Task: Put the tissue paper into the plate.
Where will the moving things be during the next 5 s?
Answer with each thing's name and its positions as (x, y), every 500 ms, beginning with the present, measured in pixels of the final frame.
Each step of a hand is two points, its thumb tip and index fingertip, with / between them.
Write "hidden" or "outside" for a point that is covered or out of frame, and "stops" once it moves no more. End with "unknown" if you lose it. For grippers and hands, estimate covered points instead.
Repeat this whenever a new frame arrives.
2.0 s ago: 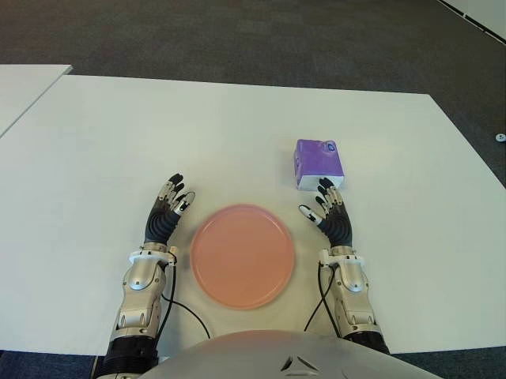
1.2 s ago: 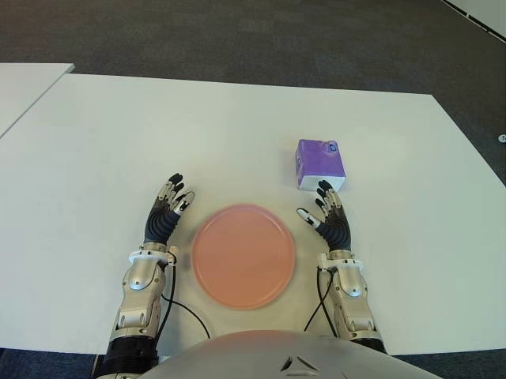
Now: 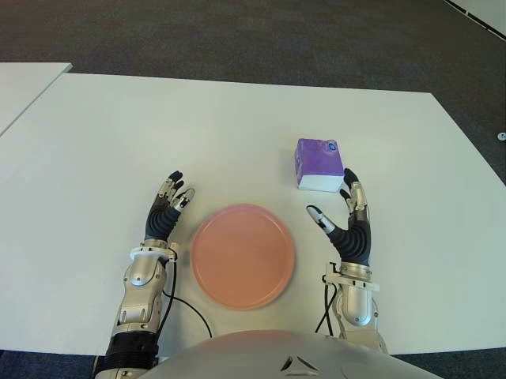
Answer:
right robot hand: (308, 208)/(347, 170) (327, 169)/(380, 118) (323, 141)/(371, 81) (299, 150)/(306, 99) (295, 161)/(296, 115) (295, 168)/(293, 125) (302, 165)/(302, 124) (311, 159)/(312, 119) (314, 162)/(316, 123) (313, 172)/(315, 136) (306, 178)/(306, 140)

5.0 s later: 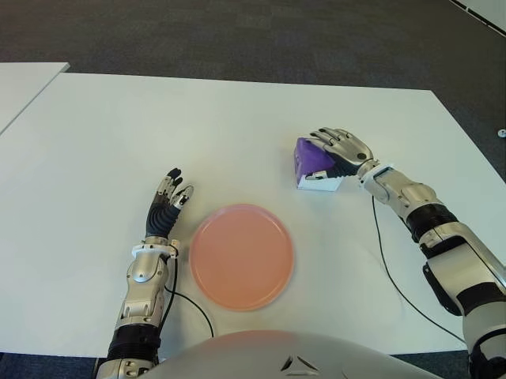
right robot hand: (306, 178)/(306, 140) (300, 182)/(301, 145) (300, 184)/(301, 146) (300, 185)/(301, 147) (299, 187)/(300, 150) (299, 190)/(299, 151) (299, 191)/(299, 151) (298, 191)/(299, 150) (296, 189)/(300, 150) (295, 189)/(304, 154) (293, 186)/(304, 152)

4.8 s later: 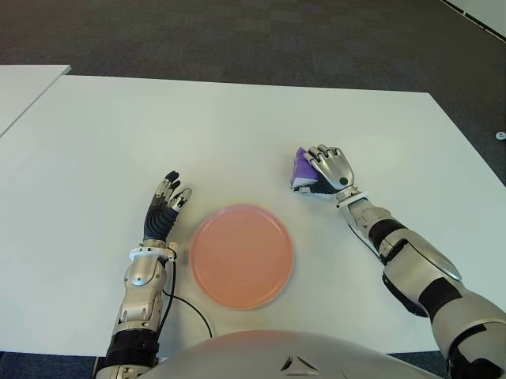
purple tissue pack: (315, 173) (313, 166) (311, 159) (305, 146) (297, 128) (265, 185) (249, 229) (247, 243) (247, 242) (248, 245) (250, 250)
right robot hand: (294, 189)/(304, 155) (292, 182)/(304, 148) (289, 174)/(304, 140) (281, 169)/(302, 129) (269, 164)/(299, 115) (252, 226)/(264, 169) (247, 269)/(242, 211) (245, 280)/(234, 226) (241, 277)/(231, 225) (242, 282)/(222, 224) (245, 290)/(211, 223)

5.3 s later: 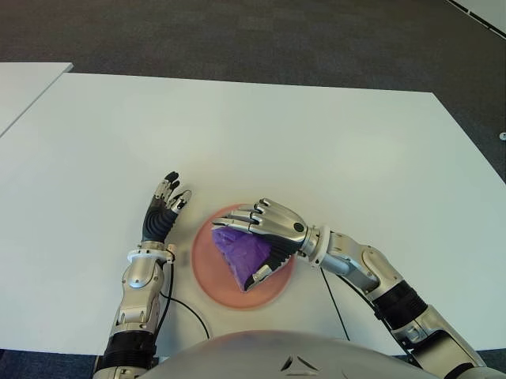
right robot hand: (245, 288)/(212, 222) (244, 283)/(216, 216) (270, 242)/(254, 180) (311, 182)/(308, 130) (331, 161)/(336, 116) (339, 159)/(350, 120) (339, 159)/(350, 121) (339, 159)/(350, 120) (339, 159)/(350, 120) (340, 159)/(351, 120) (332, 167)/(343, 134)

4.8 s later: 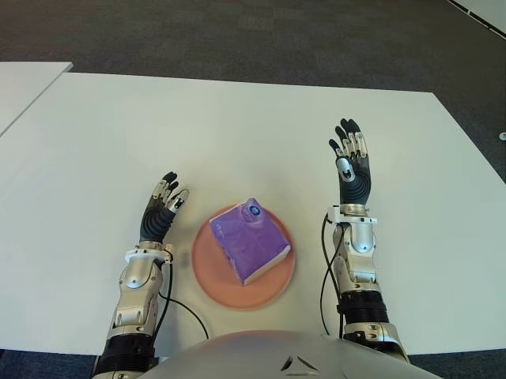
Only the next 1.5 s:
right robot hand: (340, 159)/(351, 120) (323, 175)/(334, 150) (315, 182)/(326, 163) (312, 182)/(324, 163)

